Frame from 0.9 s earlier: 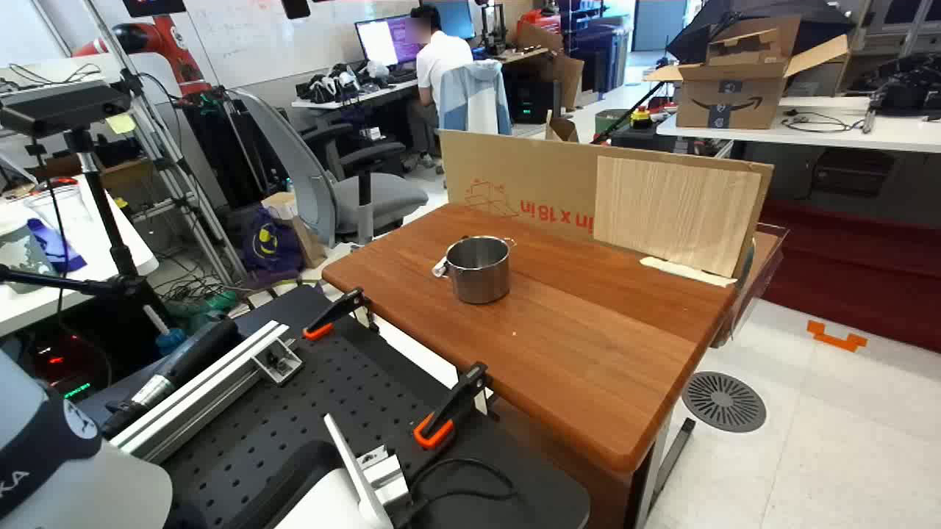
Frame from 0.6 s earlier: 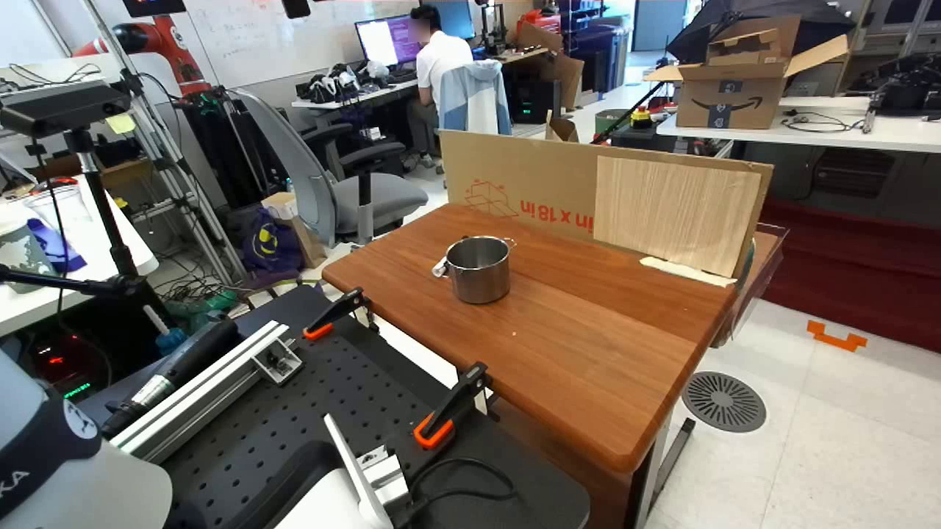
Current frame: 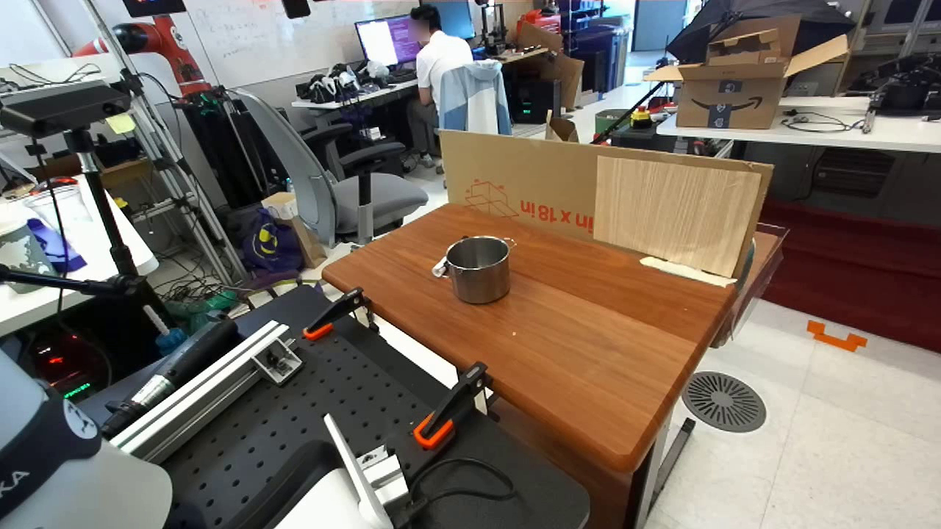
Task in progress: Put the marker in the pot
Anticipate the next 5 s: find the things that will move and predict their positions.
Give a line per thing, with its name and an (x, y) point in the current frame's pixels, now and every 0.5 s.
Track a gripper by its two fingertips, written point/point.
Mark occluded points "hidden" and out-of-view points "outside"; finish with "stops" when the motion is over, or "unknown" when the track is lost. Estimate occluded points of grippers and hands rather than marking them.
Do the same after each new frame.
gripper: outside/(302, 16) (331, 8)/(304, 25) (382, 61)/(341, 73) (413, 89)/(367, 98) (412, 92)/(367, 101) (421, 124)/(377, 128) (442, 164)/(396, 163) (460, 196)/(416, 193) (473, 224)/(429, 218) (472, 249)/(430, 241) (467, 254)/(441, 250)

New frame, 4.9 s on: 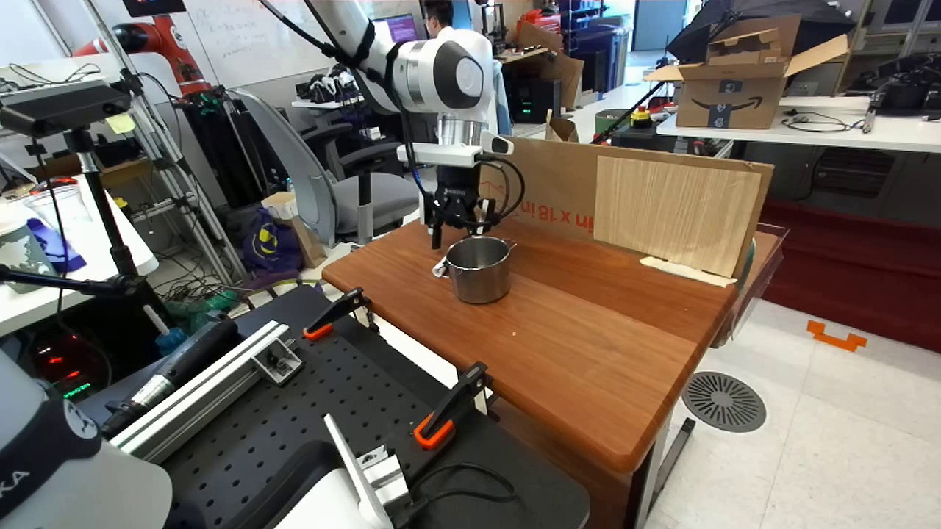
white marker with black cap: (451, 256) (446, 254) (447, 250) (444, 228) (441, 206) (449, 191) (470, 197) (479, 215) (482, 240) (485, 243) (488, 247)
gripper: (471, 254)/(438, 249) (459, 252)/(449, 250) (462, 246)/(453, 245) (451, 220)/(443, 219) (450, 190)/(443, 190) (464, 175)/(457, 174) (495, 177)/(489, 175) (498, 199)/(492, 197) (504, 224)/(499, 221) (510, 234)/(500, 229) (517, 229)/(493, 219)

